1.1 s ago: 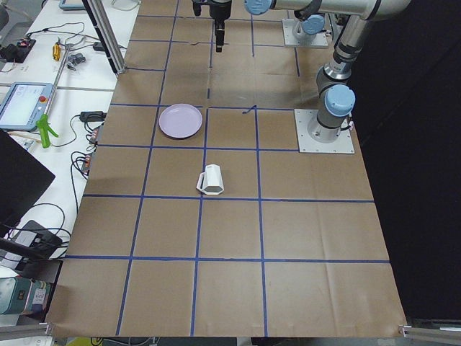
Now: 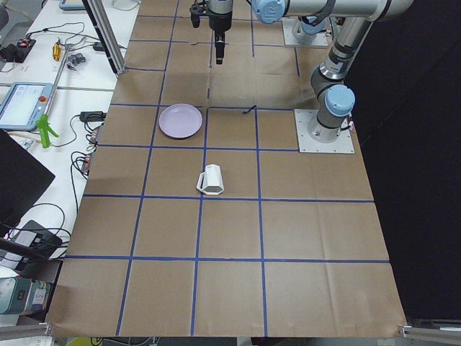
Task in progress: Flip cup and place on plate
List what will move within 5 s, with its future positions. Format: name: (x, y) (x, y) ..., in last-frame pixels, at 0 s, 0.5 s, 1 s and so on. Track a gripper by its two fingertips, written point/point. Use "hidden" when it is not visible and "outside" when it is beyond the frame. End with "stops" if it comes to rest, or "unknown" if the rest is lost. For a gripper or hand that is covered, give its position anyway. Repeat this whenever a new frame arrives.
white faceted cup: (211, 180) (211, 180) (211, 180) (211, 180) (211, 180) (211, 180) (211, 180) (210, 177) (202, 158) (191, 134) (181, 110)
black robot gripper: (219, 64)/(219, 60) (218, 90)/(218, 86) (217, 116)/(217, 111) (215, 154)/(215, 149) (213, 182)/(213, 176) (212, 187)/(212, 180) (211, 191)/(211, 183) (211, 185)/(210, 181) (203, 163)/(203, 160) (193, 135)/(192, 132) (183, 107)/(181, 104)

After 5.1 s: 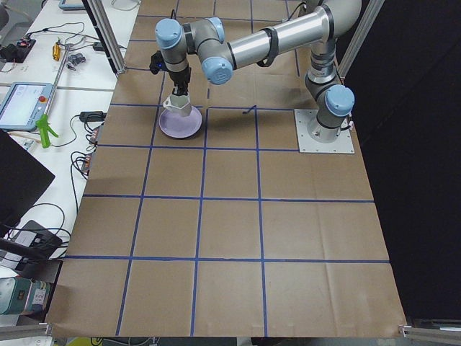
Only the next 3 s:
white faceted cup: (179, 105) (181, 108) (184, 111) stops
black robot gripper: (181, 102)/(179, 99) (184, 104)/(181, 101) (187, 106)/(182, 103) (189, 107)/(184, 103) (188, 90)/(184, 86) (200, 71)/(197, 67) (211, 52)/(209, 47)

